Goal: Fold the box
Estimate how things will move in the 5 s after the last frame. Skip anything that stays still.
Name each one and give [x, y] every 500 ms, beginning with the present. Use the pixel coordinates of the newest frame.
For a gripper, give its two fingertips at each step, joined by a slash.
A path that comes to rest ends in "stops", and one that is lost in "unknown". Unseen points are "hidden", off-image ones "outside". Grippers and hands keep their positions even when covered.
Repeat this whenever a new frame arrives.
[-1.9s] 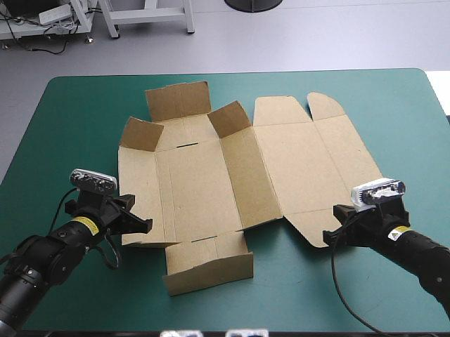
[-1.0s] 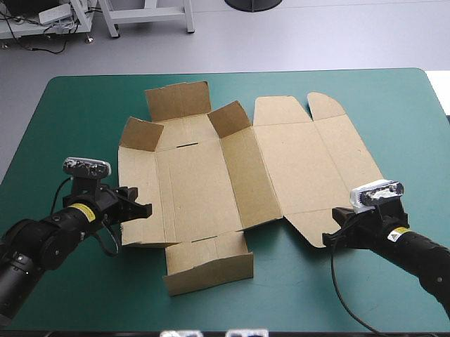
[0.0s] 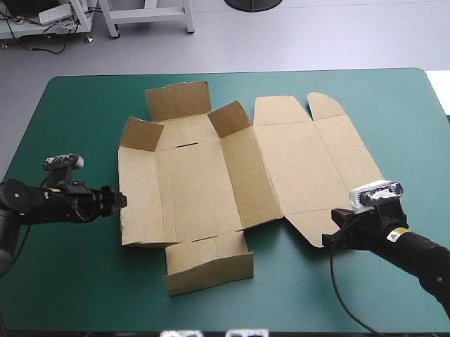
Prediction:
brown cardboard box: [243, 179] [243, 179] [243, 180] [243, 182] [241, 189] [237, 200] [232, 212] [219, 212] [225, 218] [221, 225] [211, 231]
left gripper: [108, 188]/[124, 201] [129, 209]/[143, 222] [133, 209]/[144, 219] [136, 208]/[143, 214] [135, 200]/[140, 205] [131, 187]/[135, 192] [126, 175]/[130, 179] [127, 146]/[131, 150] [143, 138]/[145, 142] [151, 140]/[153, 145] [148, 152]/[151, 157]
right gripper: [332, 216]/[335, 211] [331, 216]/[334, 211] [331, 218]/[333, 213] [330, 219]/[333, 214] [329, 221]/[332, 216] [328, 222]/[331, 217] [327, 224]/[330, 219] [327, 225]/[330, 221] [326, 229]/[328, 224] [324, 228]/[326, 223] [317, 199]/[320, 192]

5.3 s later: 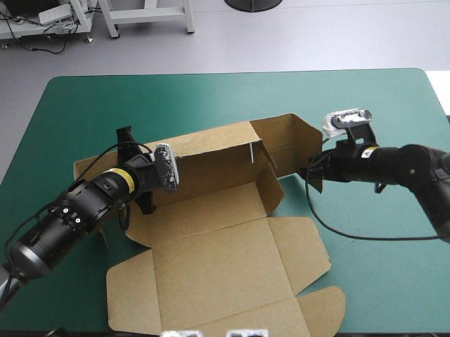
right gripper: [309, 164]/[314, 157] [298, 130]/[303, 124] [288, 109]/[293, 103] [280, 108]/[285, 103] [275, 112]/[281, 108] [275, 120]/[281, 117] [275, 133]/[280, 129] [275, 146]/[279, 141] [271, 156]/[275, 151] [269, 163]/[272, 157] [267, 168]/[267, 163]

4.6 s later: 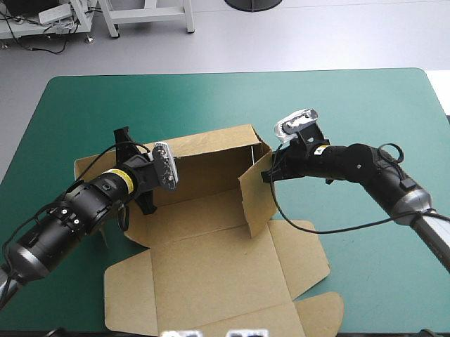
brown cardboard box: [208, 235] [208, 235] [210, 232] [211, 229] [212, 228] [212, 227] [213, 225] [212, 224] [212, 224] [210, 226] [207, 229]
left gripper: [147, 153]/[149, 158] [147, 153]/[149, 158] [147, 153]/[149, 158] [147, 152]/[149, 157] [147, 152]/[149, 157] [147, 151]/[149, 156] [147, 150]/[149, 155] [145, 150]/[147, 155] [143, 147]/[149, 165] [143, 150]/[151, 180] [144, 159]/[154, 194]
right gripper: [269, 164]/[272, 157] [266, 169]/[266, 164] [258, 173]/[265, 163] [251, 176]/[265, 162] [247, 170]/[264, 156] [242, 163]/[261, 150] [237, 157]/[257, 146] [244, 157]/[254, 151] [247, 157]/[253, 154] [245, 157]/[251, 153] [241, 157]/[247, 153]

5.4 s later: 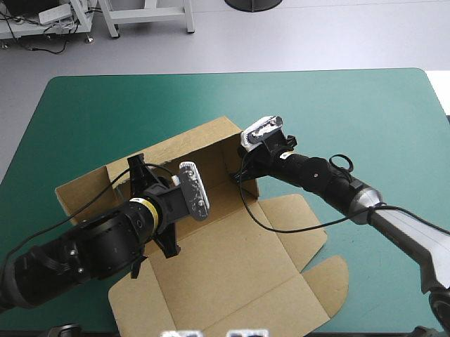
brown cardboard box: [207, 229] [225, 235] [242, 239] [251, 241] [252, 242] [253, 242] [253, 242] [253, 242] [258, 234] [264, 223] [271, 212]
left gripper: [155, 175]/[167, 214] [91, 129]/[121, 157] [68, 131]/[96, 148] [69, 130]/[96, 146] [77, 134]/[103, 149] [86, 143]/[110, 161] [90, 153]/[113, 172] stops
right gripper: [239, 155]/[245, 152] [258, 151]/[264, 147] [281, 150]/[287, 148] [284, 155]/[289, 153] [279, 156]/[288, 154] [276, 154]/[294, 150] [281, 148]/[304, 142] [283, 163]/[305, 157] [287, 162]/[304, 156] [293, 147]/[304, 143] [298, 131]/[304, 129]

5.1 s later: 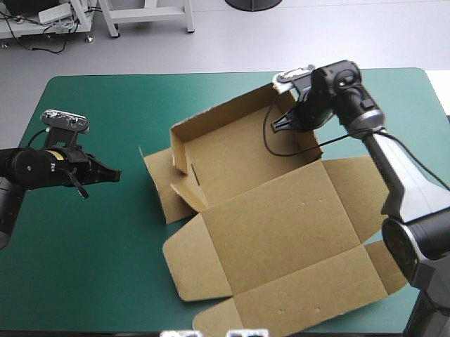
brown cardboard box: [272, 210] [292, 158] [276, 152] [264, 169] [277, 171] [289, 173] [288, 173] [279, 172] [265, 172] [251, 171] [239, 166]
left gripper: [91, 156]/[115, 176] [110, 145]/[129, 158] [136, 131]/[145, 137] [162, 116]/[163, 121] [176, 113]/[177, 118] [189, 111]/[189, 116] [192, 109]/[192, 114] [190, 107]/[192, 112] [185, 105]/[191, 109] [181, 103]/[190, 106] [166, 92]/[184, 97]
right gripper: [299, 129]/[304, 127] [357, 84]/[362, 80] [355, 79]/[359, 75] [337, 90]/[341, 86] [340, 92]/[345, 88] [343, 94]/[347, 90] [341, 95]/[346, 90] [332, 95]/[336, 91] [319, 96]/[324, 91] [307, 96]/[311, 92] [297, 96]/[301, 91]

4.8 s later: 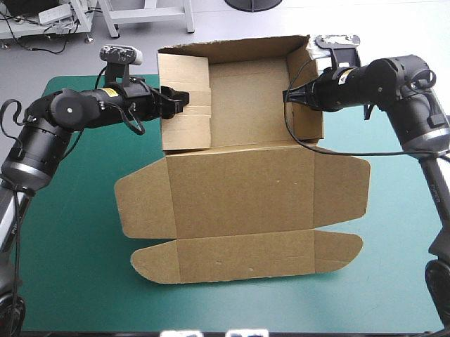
brown cardboard box: [242, 165] [236, 167] [238, 166] [229, 167] [223, 171] [222, 190] [222, 204] [218, 219] [224, 226] stops
left gripper: [172, 92]/[188, 98] [156, 92]/[177, 97] [152, 91]/[165, 93] [150, 92]/[158, 94] [149, 97]/[155, 98] [152, 114]/[157, 115] [158, 129]/[164, 130] [159, 143]/[165, 143] [167, 154]/[172, 154] stops
right gripper: [301, 95]/[305, 91] [291, 97]/[295, 93] [295, 96]/[300, 93] [288, 99]/[294, 96] [284, 103]/[290, 101] [280, 119]/[286, 117] [280, 133]/[285, 131] [274, 147]/[280, 145] [277, 155]/[282, 153] stops

